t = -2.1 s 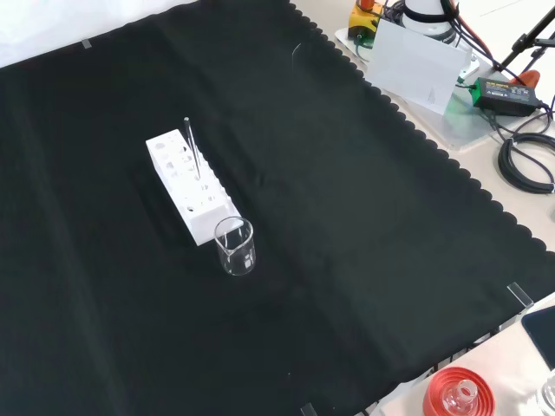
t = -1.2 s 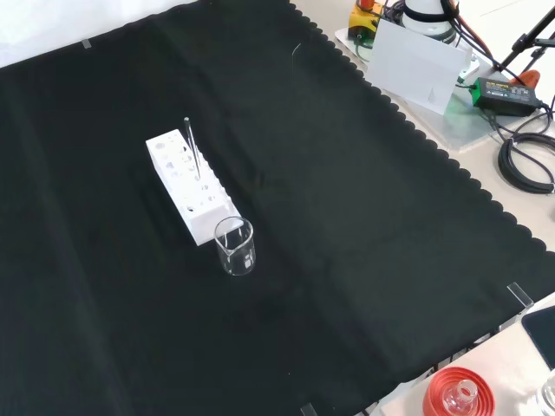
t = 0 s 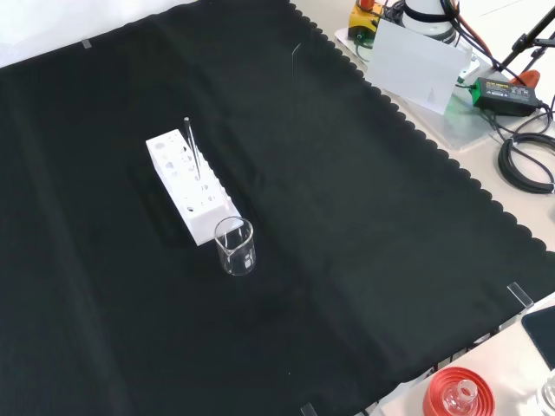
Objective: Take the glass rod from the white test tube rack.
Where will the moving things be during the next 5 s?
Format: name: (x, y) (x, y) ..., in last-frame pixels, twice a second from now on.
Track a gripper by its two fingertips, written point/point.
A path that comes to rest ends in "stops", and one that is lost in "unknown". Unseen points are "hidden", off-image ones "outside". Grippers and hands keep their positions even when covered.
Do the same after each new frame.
robot gripper: outside outside outside (169, 5)/(243, 10) (158, 30)/(228, 36) (151, 54)/(217, 61) (153, 76)/(218, 78) (156, 99)/(219, 94) (167, 119)/(229, 112) (171, 129)/(230, 121) (170, 133)/(225, 125)

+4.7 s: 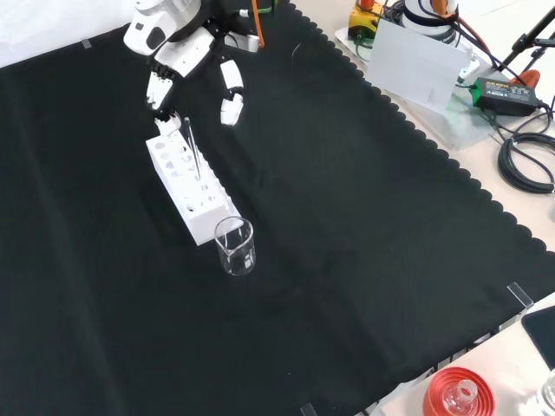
clear glass rod: (196, 167) (196, 167) (196, 167) (196, 167) (196, 167) (198, 167) (197, 167) (195, 167) (194, 167) (191, 152) (192, 132)
robot gripper: (171, 131)/(228, 122) (170, 135)/(223, 127) (176, 139)/(219, 131) (180, 141)/(214, 134) (182, 140)/(208, 133) (187, 138)/(203, 134) (188, 144)/(199, 141) (186, 147)/(196, 145) (185, 147)/(194, 145) (182, 131)/(192, 129) (184, 109)/(195, 107)

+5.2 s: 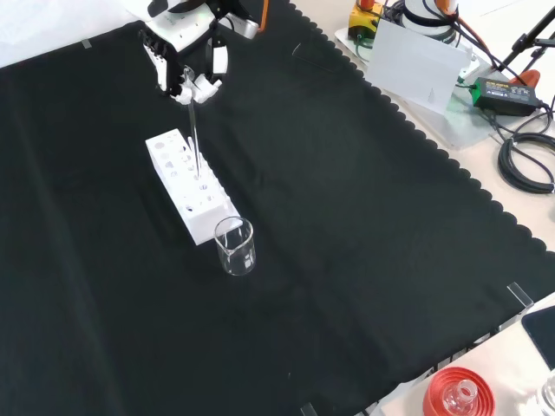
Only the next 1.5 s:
clear glass rod: (193, 124) (195, 120) (197, 116) (199, 113)
robot gripper: (186, 101)/(197, 100) (190, 96)/(201, 94) (194, 90)/(206, 89) (197, 86)/(209, 85)

